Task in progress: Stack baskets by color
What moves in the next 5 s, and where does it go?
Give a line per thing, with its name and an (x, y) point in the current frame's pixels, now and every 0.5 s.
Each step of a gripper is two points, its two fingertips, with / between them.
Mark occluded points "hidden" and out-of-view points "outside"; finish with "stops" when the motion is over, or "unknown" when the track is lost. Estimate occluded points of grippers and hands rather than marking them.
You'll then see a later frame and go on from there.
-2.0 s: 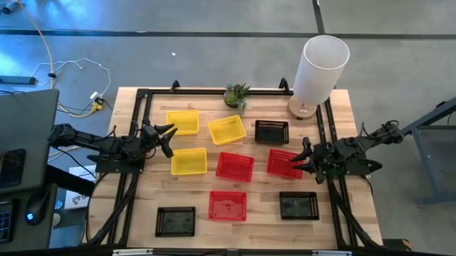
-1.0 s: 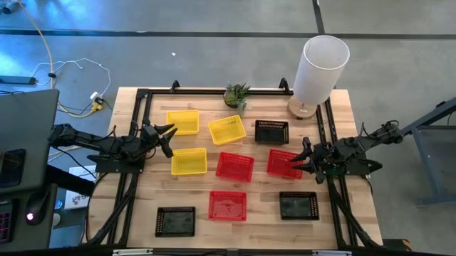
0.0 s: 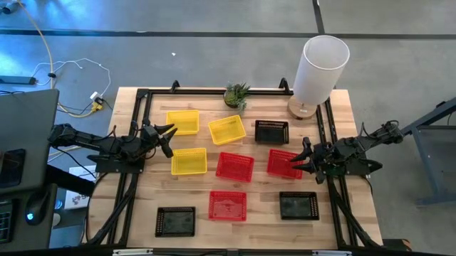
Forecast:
robot's right gripper: (291, 167)/(290, 162) (291, 167)/(290, 162) (291, 166)/(290, 161) (290, 161)/(289, 156) (295, 151)/(294, 146) (305, 131)/(305, 126) (299, 127)/(300, 122) (289, 132)/(291, 128) (280, 131)/(282, 127) (268, 141)/(270, 136) (261, 146)/(263, 138)

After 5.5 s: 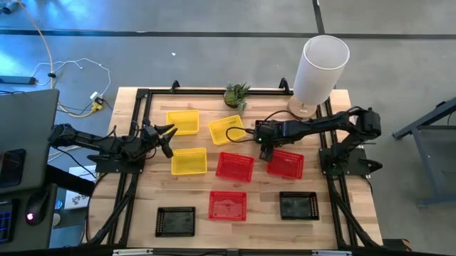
black plastic basket: (271, 132) (274, 133) (277, 128) (286, 132) (297, 148) (299, 171) (301, 190) (302, 199) (298, 202) stops
robot's right gripper: (262, 146)/(265, 140) (264, 143)/(264, 142) (266, 137)/(266, 137) (277, 142)/(277, 142) (288, 158)/(288, 158) (292, 185)/(292, 185) (291, 206)/(291, 206) (292, 214)/(292, 214) (291, 216)/(291, 216) stops

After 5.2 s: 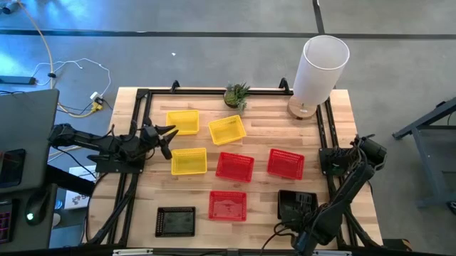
robot's left gripper: (176, 127)/(178, 130) (176, 126)/(178, 129) (175, 126)/(178, 129) (175, 125)/(178, 129) (175, 125)/(177, 128) (177, 127)/(178, 131) (182, 144)/(182, 148) (182, 163)/(181, 168) (178, 176)/(177, 181) (173, 187)/(173, 192) (169, 196)/(168, 201)
robot's right gripper: (291, 221)/(292, 216) (291, 217)/(291, 216) (291, 218)/(292, 217) (291, 220)/(292, 216) (294, 219)/(295, 213) (292, 213)/(293, 208) (277, 193)/(279, 188) (269, 175)/(272, 170) (264, 164)/(267, 159) (253, 152)/(257, 148) (253, 141)/(256, 137)

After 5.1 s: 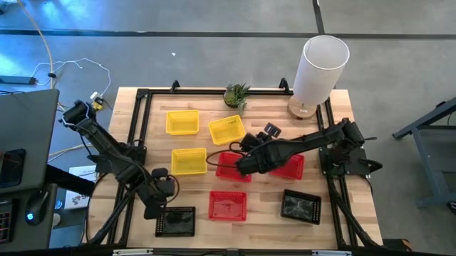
black plastic basket: (175, 222) (175, 222) (175, 222) (178, 218) (183, 211) (189, 199) (195, 186) (198, 174) (199, 168) (201, 168) (203, 168)
robot's left gripper: (168, 198)/(167, 203) (164, 204)/(164, 209) (167, 206)/(167, 211) (170, 206)/(170, 206) (175, 200)/(175, 200) (176, 185)/(176, 185) (183, 174)/(183, 174) (189, 161)/(189, 161) (187, 156)/(187, 156) (191, 156)/(191, 156) (192, 156)/(192, 156)
robot's right gripper: (253, 141)/(256, 136) (253, 138)/(256, 134) (253, 140)/(257, 136) (251, 150)/(253, 145) (237, 160)/(239, 155) (217, 167)/(217, 161) (214, 171)/(213, 165) (212, 163)/(212, 157) (211, 157)/(211, 151) (211, 163)/(210, 158) (210, 161)/(209, 155)

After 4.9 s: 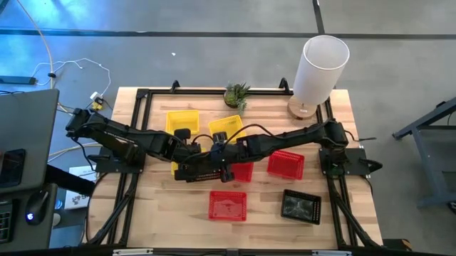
black plastic basket: (203, 168) (203, 168) (205, 167) (209, 168) (219, 168) (231, 166) (250, 166) (276, 179) (290, 194) (299, 198) (303, 204)
robot's left gripper: (193, 156)/(193, 156) (192, 156)/(192, 156) (195, 154)/(195, 154) (199, 154)/(199, 155) (199, 156)/(198, 162) (199, 156)/(198, 162) (199, 156)/(198, 162) (199, 156)/(199, 162) (199, 156)/(199, 162) (202, 156)/(202, 162) (205, 156)/(205, 162)
robot's right gripper: (211, 160)/(210, 155) (210, 158)/(209, 152) (213, 154)/(212, 150) (216, 154)/(216, 154) (225, 156)/(225, 156) (239, 154)/(239, 154) (262, 157)/(262, 157) (286, 170)/(286, 170) (300, 186)/(300, 186) (310, 192)/(310, 192) (315, 196)/(315, 196)

